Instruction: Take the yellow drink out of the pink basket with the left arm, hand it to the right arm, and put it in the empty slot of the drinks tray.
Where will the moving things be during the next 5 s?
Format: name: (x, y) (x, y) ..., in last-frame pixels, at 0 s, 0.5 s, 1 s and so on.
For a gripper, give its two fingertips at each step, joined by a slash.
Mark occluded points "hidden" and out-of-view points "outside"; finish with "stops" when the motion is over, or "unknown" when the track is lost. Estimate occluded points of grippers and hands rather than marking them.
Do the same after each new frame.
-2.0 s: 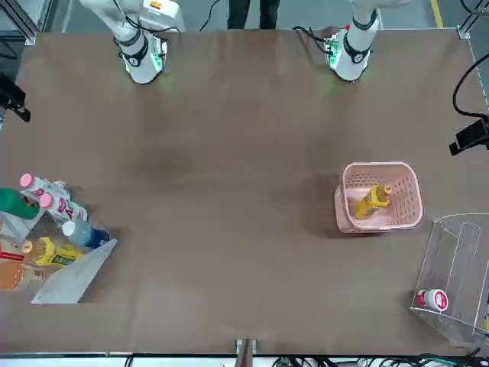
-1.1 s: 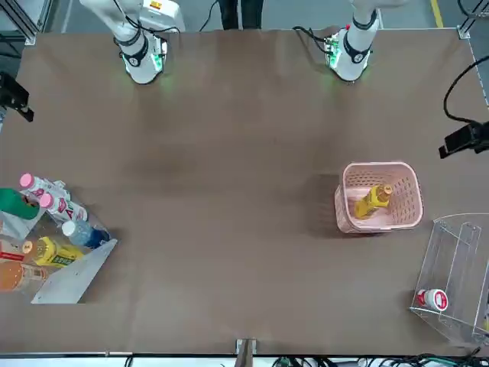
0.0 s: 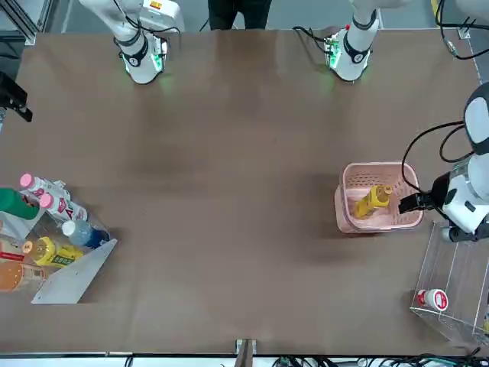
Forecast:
left gripper: (31, 121)/(25, 116) (29, 121)/(24, 116) (23, 121)/(18, 116) stops
right gripper: (400, 204)/(401, 213) (391, 203)/(393, 212) (379, 199)/(381, 208) (373, 198)/(379, 207) (369, 194)/(381, 202) (371, 190)/(388, 197) (374, 189)/(390, 196) (376, 189)/(391, 195) (378, 188)/(391, 194) stops

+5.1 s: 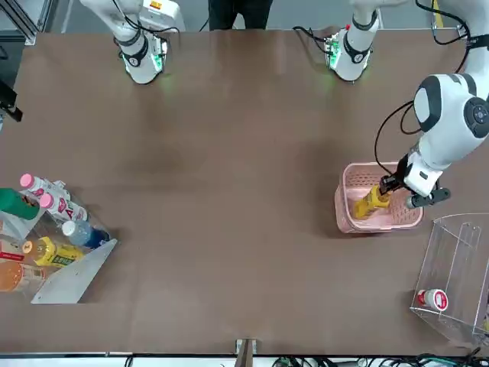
yellow drink bottle: (373, 201) (380, 202) (393, 202) (397, 187) (379, 171) (343, 166) (306, 158) (278, 159) (262, 177) (249, 190) (243, 196)
left gripper: (20, 121)/(15, 116) (20, 121)/(15, 116) (20, 121)/(15, 116) (17, 120)/(12, 116) (5, 117)/(0, 113) outside (11, 118)/(6, 114) (16, 119)/(11, 115) (26, 127)/(9, 125) (38, 140)/(2, 141) (44, 145)/(8, 146)
right gripper: (381, 187)/(389, 193) (389, 186)/(398, 192) (404, 184)/(413, 190) (410, 167)/(421, 173) (391, 151)/(404, 156) (351, 147)/(364, 152) (305, 138)/(317, 141) (274, 141)/(287, 143) (258, 161)/(270, 163) (243, 177)/(255, 177) (237, 183)/(248, 183)

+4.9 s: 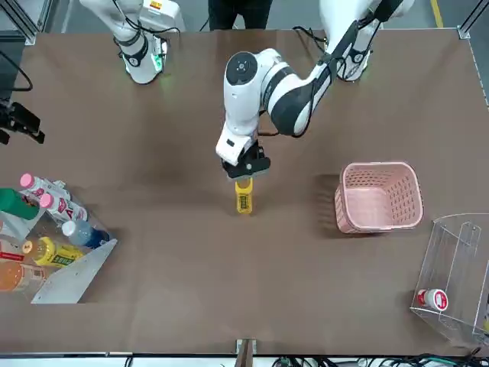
yellow drink bottle: (244, 195) (240, 201) (241, 207) (241, 208) (241, 208) (241, 208) (241, 208) (241, 208) (241, 208) (241, 208) (211, 202)
left gripper: (42, 143)/(6, 144) (53, 151)/(18, 153) (59, 154)/(24, 156) (63, 158)/(29, 160) (98, 171)/(65, 175) (172, 186)/(144, 189) (234, 199)/(214, 198) (246, 200)/(230, 200) (247, 200)/(233, 199) (247, 199)/(236, 199) (212, 194)/(201, 192)
right gripper: (238, 181)/(249, 182) (234, 188)/(245, 189) (232, 195)/(249, 195) (227, 188)/(251, 188) (294, 193)/(323, 194) (392, 208)/(397, 195) (426, 177)/(429, 182) (440, 166)/(443, 174) (449, 160)/(452, 168) (458, 154)/(461, 162) (461, 152)/(464, 160)

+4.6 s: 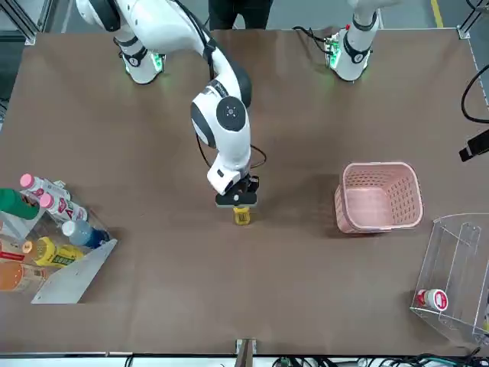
yellow drink bottle: (241, 208) (203, 201) (164, 194) (111, 188) (45, 184) (19, 185) (13, 204) (14, 212) (15, 219) (16, 226) (21, 227)
left gripper: (248, 199)/(236, 199) (203, 192)/(193, 191) (159, 186)/(149, 182) (98, 181)/(90, 175) (28, 180)/(25, 170) outside outside outside outside outside outside

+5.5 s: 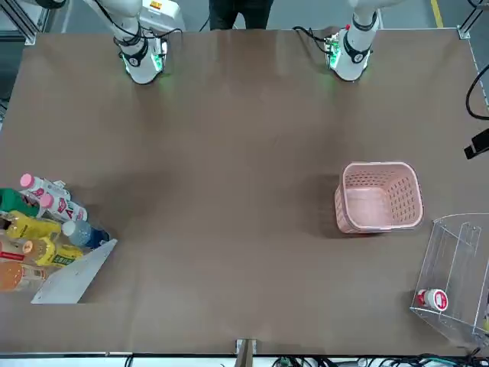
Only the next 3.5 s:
left gripper: (8, 226)/(6, 216) (4, 231)/(2, 221) (8, 231)/(5, 220) (9, 232)/(7, 216) (6, 236)/(0, 213) outside (37, 166)/(2, 159) (44, 161)/(6, 158)

